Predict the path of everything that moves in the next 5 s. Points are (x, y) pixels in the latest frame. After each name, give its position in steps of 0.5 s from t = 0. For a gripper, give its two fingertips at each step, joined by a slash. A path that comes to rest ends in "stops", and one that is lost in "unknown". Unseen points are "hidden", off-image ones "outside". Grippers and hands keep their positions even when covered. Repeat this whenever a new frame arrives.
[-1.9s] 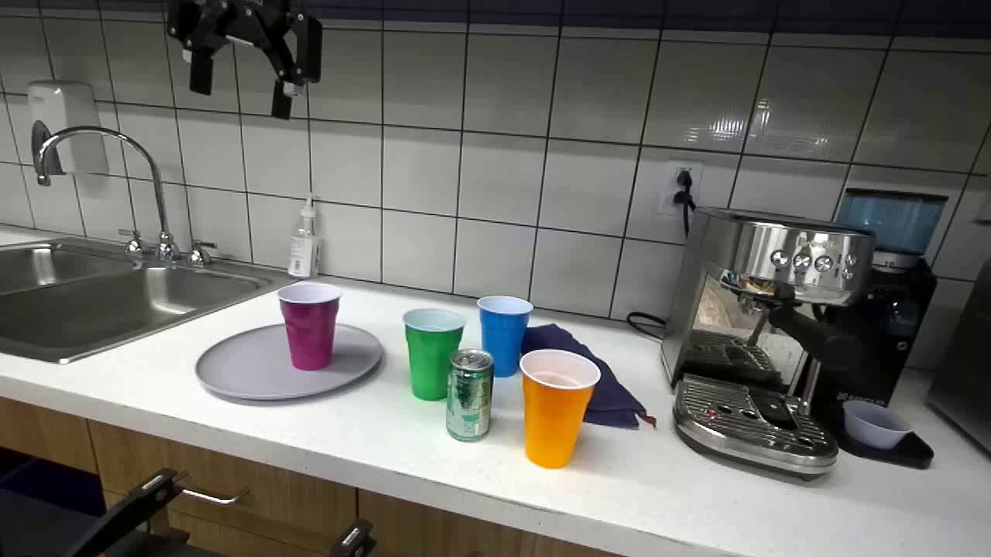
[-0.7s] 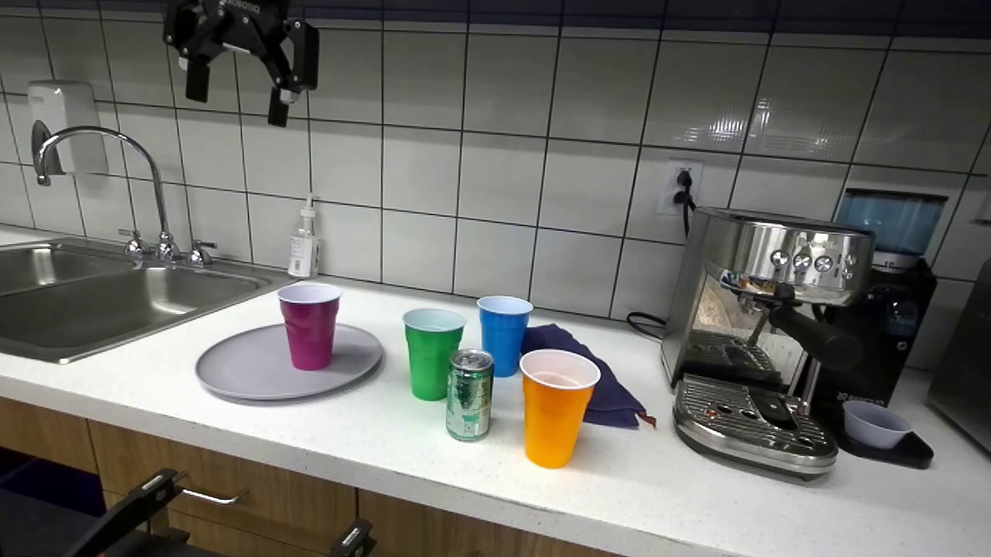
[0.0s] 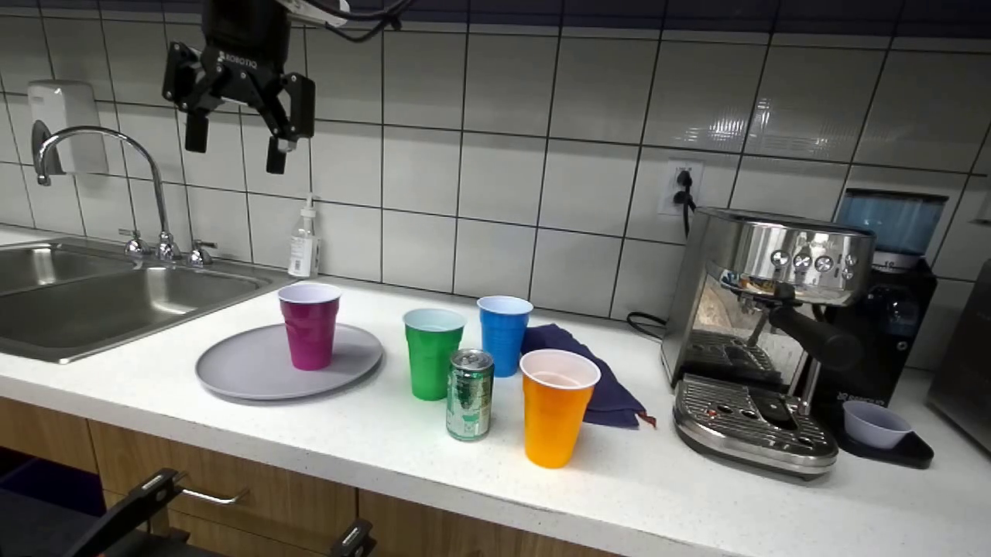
gripper: (275, 173)/(199, 153) (310, 207)/(241, 192) (338, 234)/(273, 223) (362, 248)/(300, 238) (369, 260)/(308, 250) (375, 275)/(315, 265) (368, 294)/(309, 283) (364, 309)/(306, 299) (359, 314)/(313, 306) (340, 314)/(329, 313) (335, 313)/(332, 313)

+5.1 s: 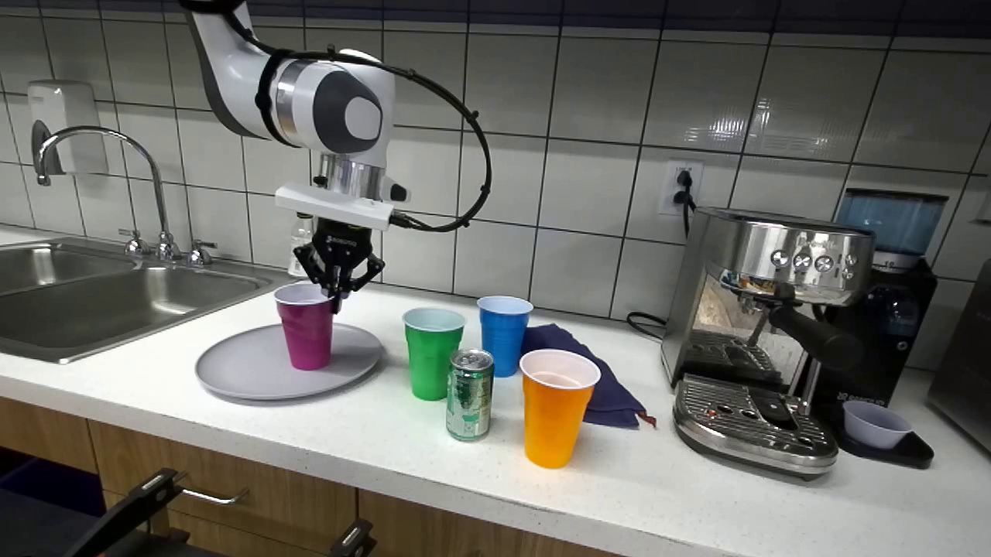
purple plastic cup: (307, 325) (312, 315) (317, 294) (315, 278) (314, 265) (298, 254) (306, 244) (331, 236) (366, 237) (396, 244) (415, 248)
gripper: (335, 313)/(332, 313) (340, 303)/(337, 302) (346, 284)/(343, 283) (344, 267)/(341, 266) (346, 252)/(343, 252) (331, 242)/(328, 241) (334, 229)/(331, 228) (363, 224)/(360, 223) (399, 225)/(396, 224) (426, 235)/(423, 234) (447, 237)/(444, 236)

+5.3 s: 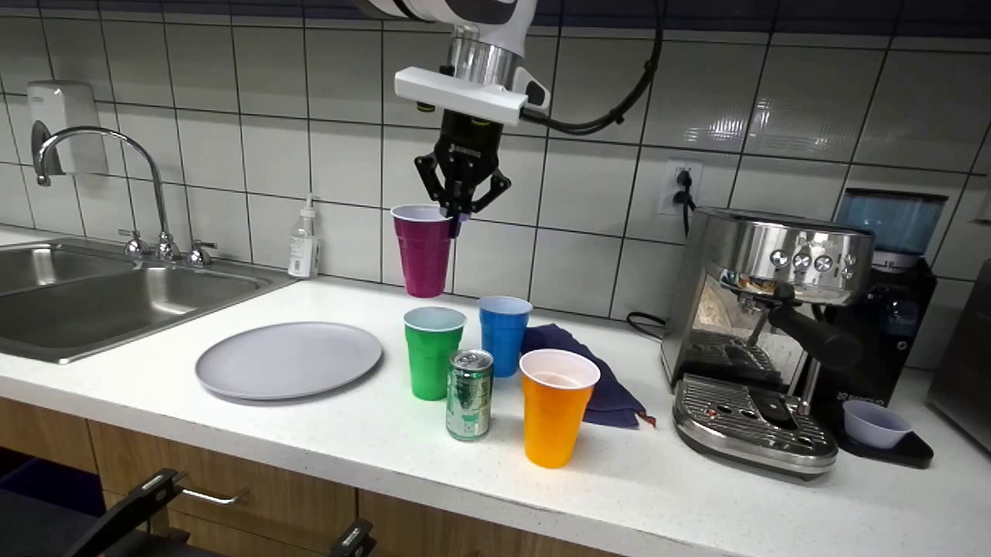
purple plastic cup: (423, 249) (426, 254) (429, 258) (430, 264) (431, 270) (431, 279) (433, 287) (436, 299) (437, 310) (435, 319) (434, 333)
gripper: (453, 238)/(450, 238) (460, 243)/(458, 242) (463, 247)/(460, 246) (462, 249)/(459, 248) (461, 257)/(458, 256) (460, 268)/(457, 268) (465, 274)/(462, 273) (467, 288)/(464, 287) (468, 298)/(465, 297) (465, 307)/(462, 306) (464, 314)/(460, 313)

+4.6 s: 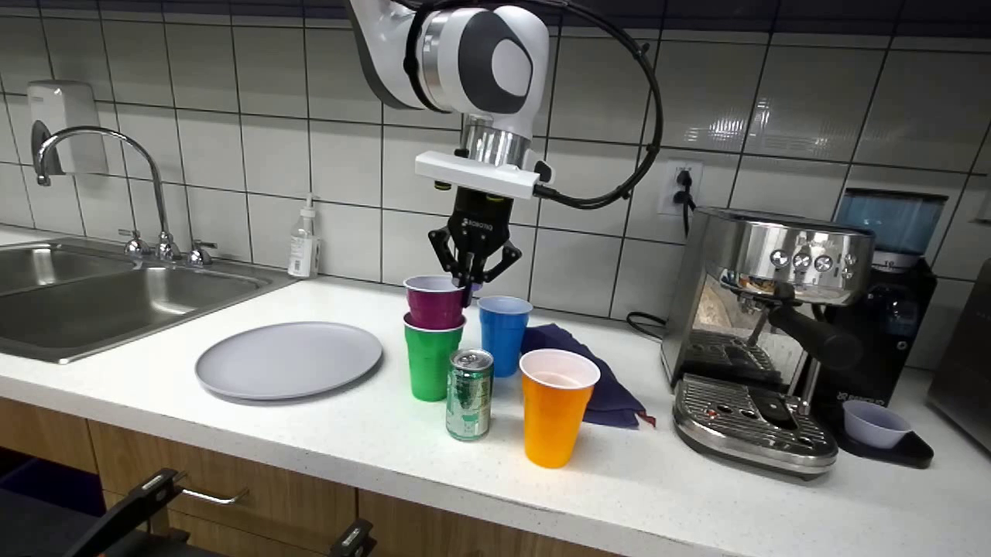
purple plastic cup: (435, 320) (434, 337) (434, 347) stops
gripper: (465, 309)/(462, 308) (464, 314)/(460, 313) (480, 316)/(443, 307) (489, 311)/(431, 297) (489, 312)/(431, 297) (491, 312)/(434, 298) (502, 306)/(448, 292) (509, 307)/(461, 289) (517, 313)/(477, 292) (519, 320)/(490, 297) (526, 327)/(503, 306)

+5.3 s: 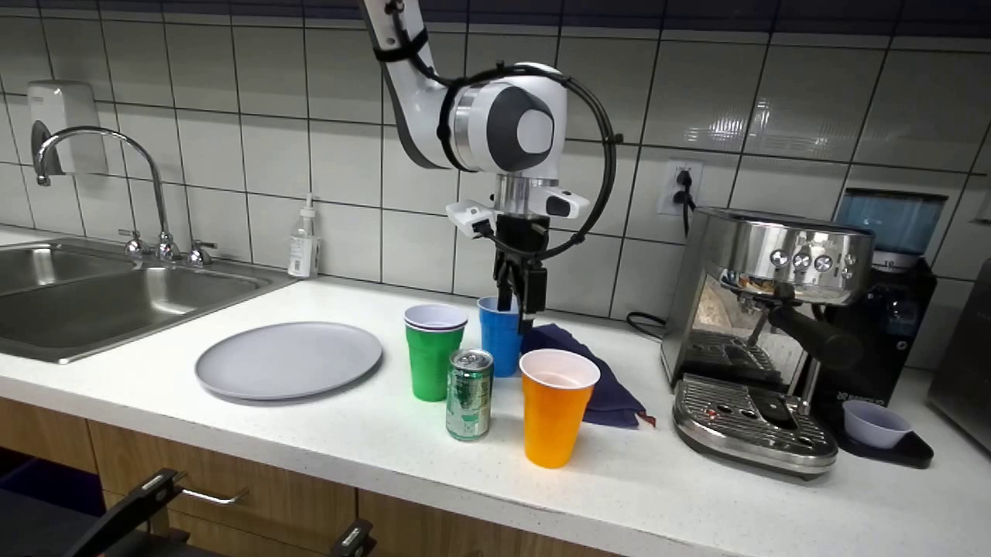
blue plastic cup: (503, 334) (503, 334) (503, 334) (506, 336) (507, 335) (514, 330) (523, 315) (521, 300) (516, 286) (498, 274) (481, 262)
gripper: (525, 336)/(503, 314) (526, 339)/(505, 318) (522, 340)/(513, 330) (519, 333)/(518, 332) (519, 333)/(518, 332) (526, 325)/(526, 324) (536, 313)/(535, 312) (534, 298)/(533, 297) (531, 284)/(530, 283) (526, 263)/(524, 262) (508, 248)/(507, 247)

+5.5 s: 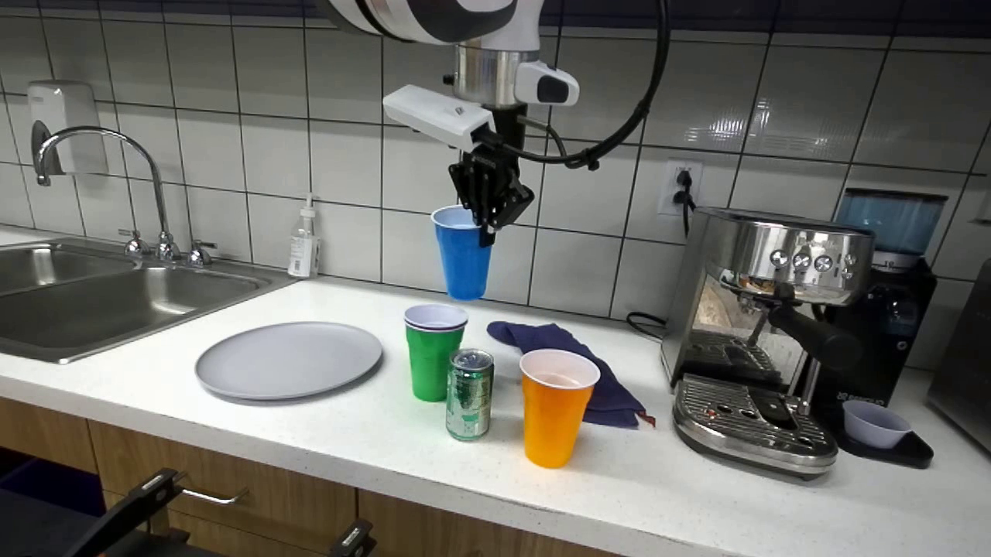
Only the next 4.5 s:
blue plastic cup: (465, 251) (451, 258) (437, 265) (432, 271) (431, 279) (432, 290) (433, 301) (435, 311) (434, 318) (432, 321)
gripper: (487, 247)/(485, 246) (468, 256)/(466, 255) (460, 260)/(458, 260) (456, 265)/(454, 264) (454, 273)/(452, 272) (454, 284)/(452, 283) (457, 297)/(455, 296) (458, 307)/(456, 306) (458, 312)/(456, 311) (455, 315)/(453, 314)

